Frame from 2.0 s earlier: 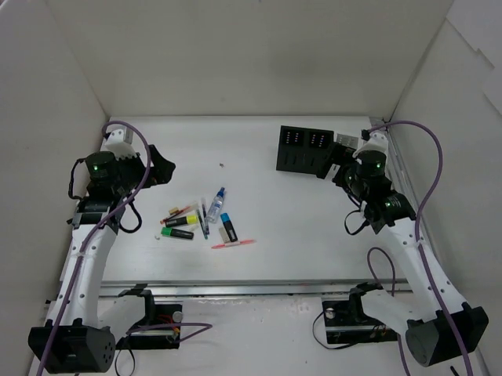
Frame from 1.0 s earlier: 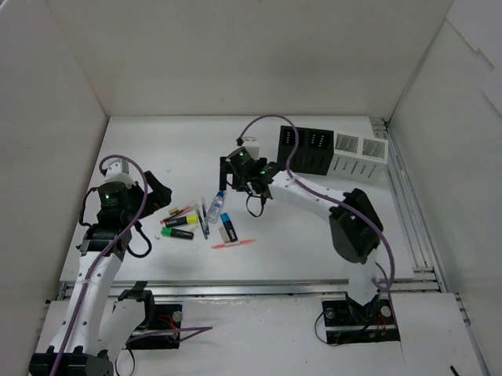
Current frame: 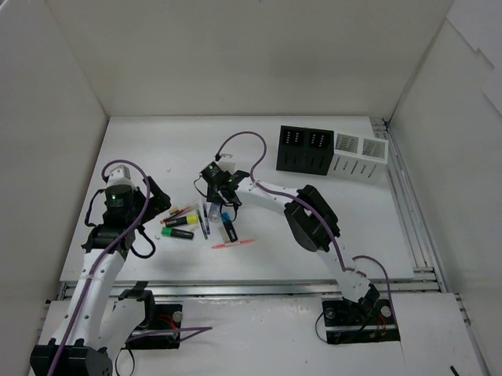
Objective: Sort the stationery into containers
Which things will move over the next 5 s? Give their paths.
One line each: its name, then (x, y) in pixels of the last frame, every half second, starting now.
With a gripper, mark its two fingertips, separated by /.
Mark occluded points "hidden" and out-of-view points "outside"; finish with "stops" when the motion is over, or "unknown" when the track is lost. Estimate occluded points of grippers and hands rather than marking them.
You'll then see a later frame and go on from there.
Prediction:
clear spray bottle with blue cap: (215, 204) (242, 131) (285, 112) hidden hidden (293, 143) stops
blue-capped black highlighter: (229, 227) (229, 227) (229, 227) (229, 227) (229, 227) (229, 227) (229, 227) (233, 226) (240, 222) hidden hidden
robot's left gripper: (143, 211)/(167, 197) (151, 205)/(175, 195) (164, 194)/(187, 188) (173, 190)/(195, 186) (175, 191)/(197, 186) (162, 203)/(185, 192) (152, 228)/(175, 213) (150, 235)/(173, 219) (150, 237)/(172, 220) (152, 238)/(173, 221) (155, 238)/(176, 221)
robot's right gripper: (213, 197)/(219, 198) (238, 123)/(245, 123) (281, 105)/(288, 104) (289, 115)/(295, 114) (287, 128)/(304, 126) (247, 141)/(272, 131) (222, 214)/(243, 201) (229, 216)/(240, 211) (235, 204)/(239, 202) (278, 130)/(283, 130) (325, 105)/(329, 106)

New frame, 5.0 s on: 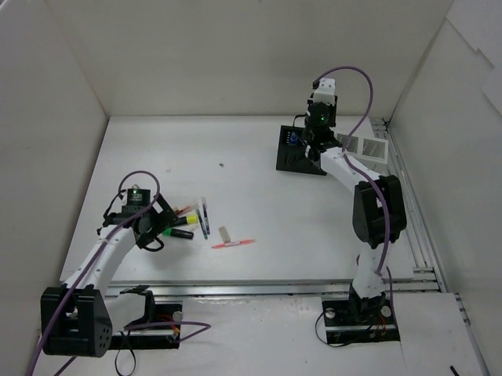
green-capped black highlighter: (177, 233) (177, 233) (177, 233) (177, 233) (177, 233) (179, 228) (219, 219) (228, 216) (231, 212) (264, 168) hidden
robot's left gripper: (155, 238)/(176, 221) (157, 239)/(176, 219) (156, 244)/(172, 222) (162, 246)/(175, 229) (169, 237)/(175, 230) (174, 225)/(178, 222) (218, 212)/(222, 214) (231, 209)/(235, 212) (233, 204)/(236, 208) (222, 185)/(244, 201) (163, 203)/(189, 198)
robot's right gripper: (325, 104)/(330, 104) (318, 122)/(334, 124) (317, 123)/(346, 130) (326, 145)/(354, 155) (331, 155)/(360, 166) (324, 165)/(354, 171) (266, 185)/(288, 178) (229, 198)/(246, 194) (229, 196)/(231, 196) (249, 167)/(251, 167) (332, 103)/(334, 104)

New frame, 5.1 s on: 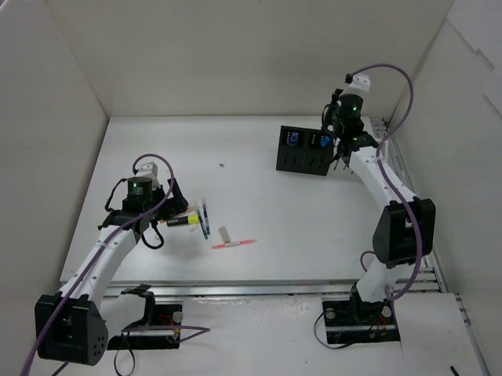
yellow-capped black highlighter: (183, 221) (183, 221) (183, 221) (183, 221) (183, 221) (183, 221) (183, 221) (183, 221) (183, 223) (173, 193) (190, 141)
robot's left gripper: (163, 211)/(187, 203) (166, 215)/(190, 207) (177, 173)/(200, 176) (187, 130)/(200, 157) (189, 192)/(189, 218) (187, 215)/(188, 238) (186, 212)/(188, 231) (184, 219)/(186, 230) (184, 224)/(185, 228) (173, 197)/(174, 201) (193, 138)/(196, 143)
robot's right gripper: (332, 105)/(334, 106) (315, 121)/(339, 126) (310, 130)/(338, 130) (317, 148)/(346, 147) (330, 160)/(359, 162) (321, 165)/(350, 165) (320, 164)/(349, 165) (319, 164)/(348, 165) (318, 160)/(347, 162) (312, 160)/(342, 161) (269, 157)/(294, 154)

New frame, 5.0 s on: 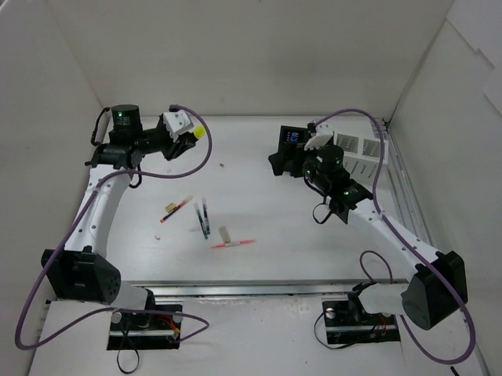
yellow-capped black highlighter: (190, 141) (211, 159) (216, 177) (223, 178) (255, 160) (324, 124) hidden hidden (318, 145) stops
robot's left gripper: (193, 138)/(196, 143) (218, 160)/(222, 164) (219, 176)/(223, 180) (222, 181)/(226, 184) (200, 175)/(225, 187) (168, 194)/(194, 191) (169, 207)/(194, 202) (167, 217)/(192, 210) (159, 231)/(184, 221) (169, 228)/(193, 220) (170, 223)/(194, 217)
robot's right gripper: (269, 157)/(294, 154) (231, 169)/(250, 162) (222, 179)/(241, 169) (217, 173)/(219, 173) (259, 145)/(262, 145) (322, 116)/(325, 116) (308, 131)/(326, 132) (258, 177)/(276, 157) (233, 229)/(245, 207) (238, 254)/(245, 235) (232, 253)/(235, 242)

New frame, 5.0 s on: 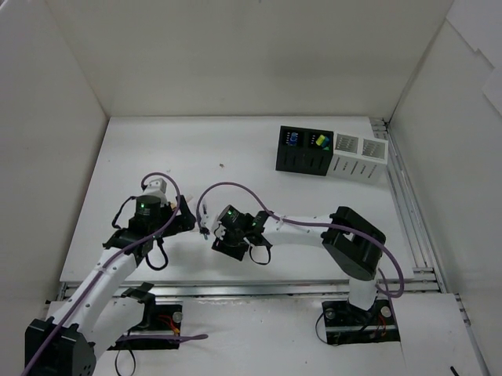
thin neon orange pen: hidden (231, 244) (244, 228) (272, 208) (287, 196) (290, 193) (292, 192) (291, 189) (291, 186) (292, 184) (298, 184)
robot's left gripper: (170, 224)/(194, 218) (167, 197)/(193, 196) (173, 117)/(200, 133) (187, 151)/(197, 179) (193, 207)/(195, 228) (192, 223)/(195, 239) (197, 225)/(199, 232) (196, 234)/(198, 238) (198, 239)/(198, 241) (206, 251)/(206, 251) (209, 250)/(209, 250)
robot's right gripper: (232, 253)/(236, 242) (227, 246)/(227, 246) (239, 231)/(239, 230) (271, 200)/(271, 200) (284, 191)/(285, 191) (286, 189)/(287, 189) (288, 188)/(288, 188) (291, 185)/(291, 184) (287, 182)/(287, 182) (287, 181)/(287, 181) (294, 183)/(294, 182)

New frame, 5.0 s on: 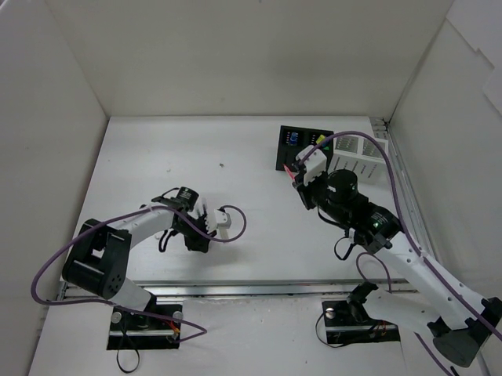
thin neon orange pen: (298, 184) (300, 186) (302, 195) (304, 200) (304, 204) (281, 192) (270, 197) (264, 197) (260, 199) (260, 199) (255, 202)
robot's left gripper: (208, 250)/(208, 251) (212, 246)/(212, 246) (218, 216)/(218, 217) (232, 159)/(233, 159) (229, 166)/(229, 166) (227, 219)/(227, 219) (233, 226)/(234, 226) (240, 219)/(240, 219) stops
robot's right gripper: (294, 183)/(294, 182) (296, 185)/(297, 185) (298, 193)/(299, 192) (299, 198)/(299, 198) (299, 201)/(300, 201) (273, 187)/(273, 187) (265, 198)/(265, 198) (258, 199)/(258, 199) (255, 200)/(255, 200) (255, 201)/(255, 200) (252, 204)/(251, 203)

